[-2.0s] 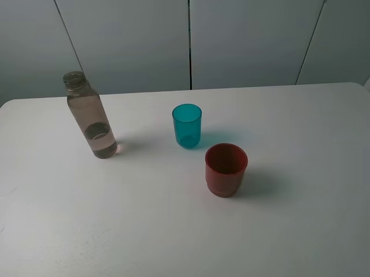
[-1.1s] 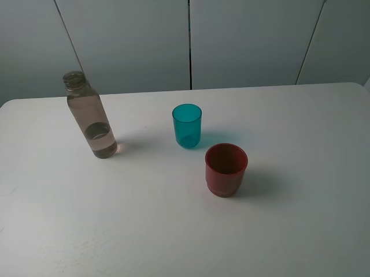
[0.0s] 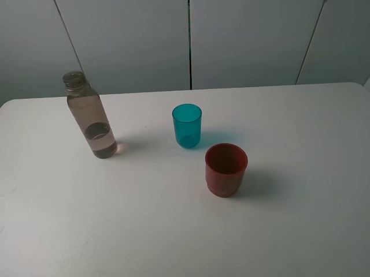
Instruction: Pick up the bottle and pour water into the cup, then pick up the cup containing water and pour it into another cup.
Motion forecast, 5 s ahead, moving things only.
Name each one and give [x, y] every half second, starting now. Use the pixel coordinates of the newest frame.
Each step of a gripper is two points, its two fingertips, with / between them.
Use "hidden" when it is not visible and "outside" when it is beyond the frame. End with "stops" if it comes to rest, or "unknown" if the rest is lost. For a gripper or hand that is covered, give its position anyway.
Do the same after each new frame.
black robot gripper: outside outside outside outside outside [71, 149]/[34, 140] [79, 141]/[44, 131] [87, 133]/[53, 123] [91, 125]/[57, 118] [95, 118]/[63, 109] [102, 123]/[72, 113]

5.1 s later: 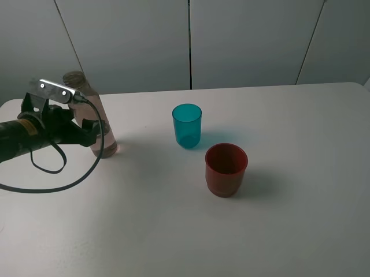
smoky transparent bottle: [91, 116] [91, 116] [91, 116] [92, 115] [93, 115] [97, 99] [104, 71] [118, 48] [135, 51] [151, 53] [159, 63]
black robot gripper: [104, 124]/[74, 114] [110, 121]/[81, 111] [113, 119]/[85, 109] [113, 118]/[86, 109] [113, 117]/[88, 108] [117, 104]/[93, 93] [123, 79]/[99, 65] [137, 59]/[114, 41] [153, 63]/[131, 44] [165, 67]/[146, 46] [169, 77]/[157, 52]

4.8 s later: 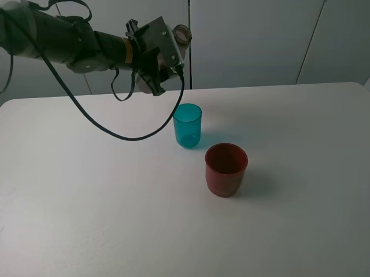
smoky transparent bottle: [160, 61] [156, 68] [154, 68] [153, 68] [153, 73] stops
black robot gripper: [172, 74]/[156, 51] [163, 83]/[158, 56] [159, 84]/[159, 56] [156, 84]/[161, 57] [155, 88]/[163, 62] [153, 90]/[164, 65] [150, 90]/[164, 66] [150, 90]/[165, 67] stops

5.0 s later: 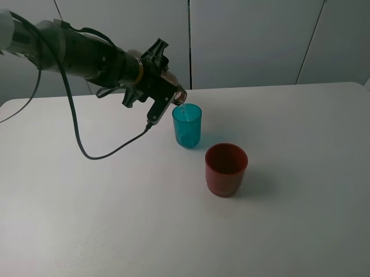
smoky transparent bottle: [153, 74] [153, 74] [153, 73] [154, 73] [156, 72] [158, 68] [158, 67] [158, 67] [160, 65] [161, 62] [163, 62]
black robot gripper: [150, 89]/[167, 67] [149, 89]/[167, 67] [149, 88]/[168, 67] [150, 88]/[170, 67] [151, 87]/[171, 66] [152, 83]/[174, 62] [151, 82]/[175, 63] [151, 81]/[176, 63] [152, 78]/[178, 61] [154, 75]/[180, 59] [155, 75]/[182, 59]

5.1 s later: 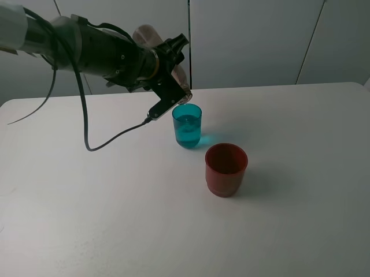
smoky transparent bottle: [163, 62] [165, 61] [165, 61] [167, 63] [166, 48] [148, 38] [143, 39] [155, 56] [148, 76] [148, 77] [149, 81]
black robot gripper: [156, 74]/[182, 59] [158, 74]/[185, 58] [158, 74]/[185, 58] [164, 79]/[184, 54] [171, 64]/[173, 36] [162, 53]/[144, 29] [160, 47]/[137, 31] [170, 63]/[146, 53] [164, 81]/[140, 71] [164, 82]/[141, 73] [164, 85]/[141, 76]

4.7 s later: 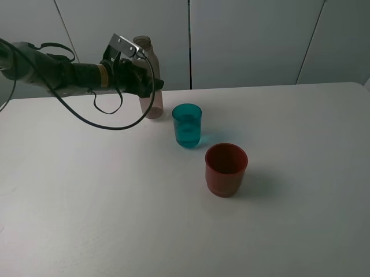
black robot gripper: [164, 83]/[141, 74] [164, 86]/[142, 78] [167, 86]/[140, 74] [164, 83]/[137, 70] [161, 79]/[135, 66] [153, 80]/[129, 66] [148, 100]/[127, 85] [146, 124]/[129, 106] [150, 146]/[138, 125] [158, 148]/[146, 130] [169, 151]/[159, 129]

